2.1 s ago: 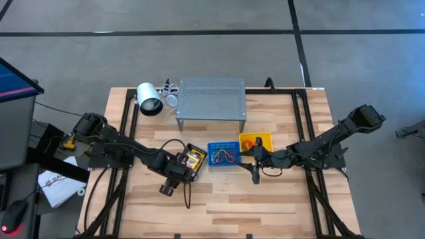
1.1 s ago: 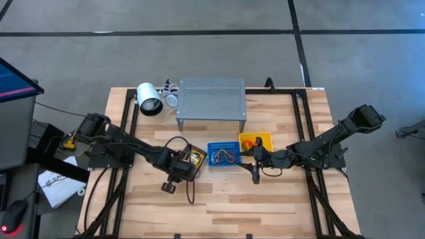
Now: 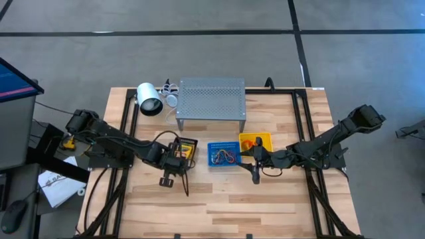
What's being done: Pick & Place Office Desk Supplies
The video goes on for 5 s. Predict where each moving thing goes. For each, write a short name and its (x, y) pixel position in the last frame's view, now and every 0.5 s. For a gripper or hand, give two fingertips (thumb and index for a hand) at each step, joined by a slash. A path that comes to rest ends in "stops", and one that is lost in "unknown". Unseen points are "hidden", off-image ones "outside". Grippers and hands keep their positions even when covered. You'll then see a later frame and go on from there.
black basket with crayon box: (184, 153) (183, 151) (179, 140) (180, 124) (183, 106) (185, 96) stops
human hand: outside outside outside outside outside outside outside outside outside (365, 3)/(361, 5) (364, 26)/(358, 26)
robot's left gripper: (178, 167)/(178, 168) (177, 166)/(177, 166) (176, 159)/(175, 159) (179, 137)/(179, 137) (182, 116)/(182, 116) (185, 110)/(185, 110) (185, 111)/(185, 112) (182, 110)/(182, 115) (188, 107)/(188, 117) (206, 142)/(201, 150) (208, 143)/(202, 149)
robot's right gripper: (236, 164)/(237, 155) (236, 164)/(237, 155) (236, 164)/(237, 155) (236, 164)/(237, 155) (236, 165)/(237, 157) (236, 165)/(237, 156) (235, 164)/(236, 155) (235, 161)/(236, 152) (235, 161)/(236, 152) (237, 167)/(238, 157) (242, 171)/(242, 161)

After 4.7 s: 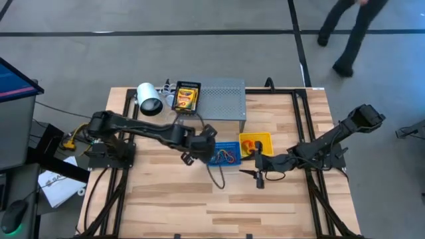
blue basket with rubber bands: (224, 154) (224, 154) (224, 154) (224, 154) (223, 151) (221, 149) (219, 155) (218, 164) (219, 158) (219, 153) (219, 132)
human hand: (365, 3)/(361, 5) (363, 41)/(356, 40) (367, 81)/(360, 79) outside outside outside outside outside outside outside outside
robot's left gripper: (210, 142)/(205, 148) (210, 148)/(203, 154) (210, 153)/(203, 157) (212, 153)/(206, 157) (210, 156)/(208, 157) (209, 158)/(208, 158) (207, 167)/(207, 167) (208, 172)/(208, 172) (210, 168)/(210, 168) (211, 164)/(211, 164) (213, 153)/(213, 153)
robot's right gripper: (239, 170)/(239, 161) (245, 167)/(246, 158) (248, 166)/(249, 156) (248, 165)/(249, 156) (248, 165)/(249, 156) (248, 165)/(249, 156) (247, 164)/(249, 154) stops

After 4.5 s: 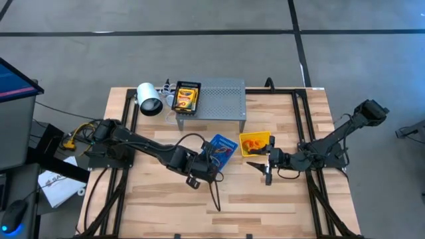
blue basket with rubber bands: (219, 153) (219, 132) (219, 112) (217, 103) (214, 98) (214, 99) stops
robot's left gripper: (211, 164)/(211, 164) (213, 153)/(213, 153) (213, 125)/(213, 126) (214, 111)/(214, 112) (211, 110)/(211, 110) (209, 111)/(209, 111) (209, 109)/(209, 113) (215, 110)/(214, 118) (211, 122)/(211, 132) (196, 136)/(196, 146) (189, 140)/(188, 150)
robot's right gripper: (247, 162)/(248, 153) (247, 162)/(248, 153) (247, 162)/(248, 153) (247, 162)/(248, 153) (247, 162)/(248, 153) (247, 162)/(248, 153) (247, 162)/(248, 153) (247, 162)/(248, 153) (242, 145)/(244, 136) (237, 121)/(240, 116) (236, 137)/(236, 137)

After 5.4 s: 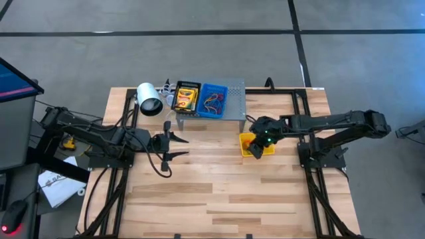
yellow basket with tape rolls: (256, 144) (256, 144) (256, 144) (254, 144) (250, 145) (250, 145) (251, 144) (251, 144) (249, 147) (252, 155) (249, 138)
robot's right gripper: (245, 149)/(248, 145) (263, 146)/(270, 142) (259, 147)/(265, 143) (238, 152)/(243, 149) (235, 146)/(239, 142) (230, 146)/(235, 143) (230, 148)/(235, 145) (233, 152)/(238, 149) (239, 159)/(239, 159) (247, 169)/(247, 169) (252, 161)/(252, 161)

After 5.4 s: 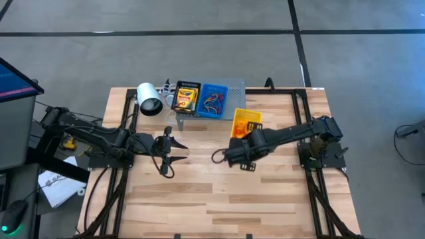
yellow basket with tape rolls: (246, 125) (243, 115) (240, 104) (238, 101) stops
robot's left gripper: (188, 148)/(187, 157) (188, 148)/(187, 157) (188, 148)/(187, 157) (188, 148)/(187, 157) (188, 148)/(187, 157) (188, 148)/(187, 157) (186, 146)/(186, 154) (167, 133)/(166, 142) (159, 134)/(159, 138) (158, 138)/(158, 138) (158, 145)/(158, 145)
robot's right gripper: (248, 144)/(248, 144) (246, 123)/(246, 123) (242, 117)/(242, 117) (239, 117)/(239, 116) (239, 116)/(239, 115) (239, 118)/(239, 112) (235, 116)/(236, 104) (239, 103)/(243, 91) (258, 110)/(258, 109) (269, 133)/(269, 132) (276, 146)/(276, 146)

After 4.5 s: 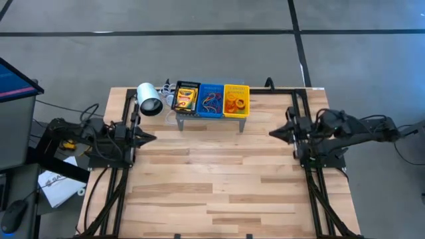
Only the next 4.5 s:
robot's left gripper: (158, 138)/(158, 138) (158, 145)/(158, 145) (164, 148)/(164, 148) (166, 145)/(166, 145) (167, 142)/(167, 142) (168, 143)/(168, 143) (169, 139)/(169, 140) (168, 138)/(168, 138) (168, 139)/(168, 139) (164, 138)/(164, 138)
robot's right gripper: (269, 133)/(269, 132) (276, 146)/(276, 146) (274, 153)/(274, 153) (271, 154)/(271, 154) (269, 153)/(269, 153) stops

